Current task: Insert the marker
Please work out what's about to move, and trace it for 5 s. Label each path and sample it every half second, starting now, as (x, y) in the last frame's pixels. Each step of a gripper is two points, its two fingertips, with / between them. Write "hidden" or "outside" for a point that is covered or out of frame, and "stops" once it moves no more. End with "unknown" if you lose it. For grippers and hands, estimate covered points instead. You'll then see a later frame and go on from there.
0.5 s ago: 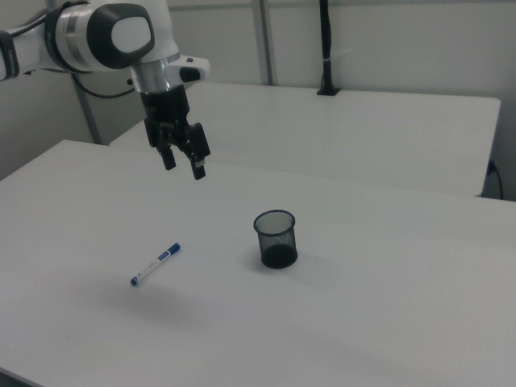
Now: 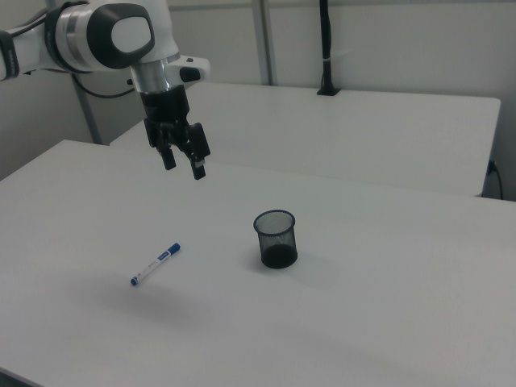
blue and white marker: (156, 264) (156, 264) (156, 264) (156, 264) (156, 264) (156, 264) (170, 237) (190, 198) (225, 166) (289, 144) (280, 186)
gripper: (201, 178)/(174, 169) (198, 183)/(170, 175) (187, 211)/(160, 203) (193, 231)/(174, 224) (182, 250)/(164, 243) (178, 254)/(167, 250) (176, 252)/(171, 250) (186, 207)/(181, 204) (251, 136)/(246, 133) (304, 120)/(298, 117) (303, 160)/(297, 158)

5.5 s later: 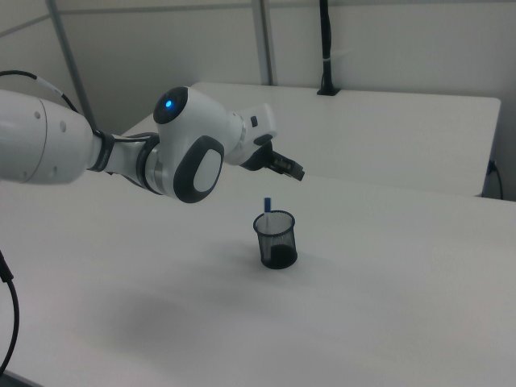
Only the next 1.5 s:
gripper: (302, 176)/(285, 170) (294, 160)/(266, 146) (238, 157)/(212, 145) (173, 173)/(145, 162)

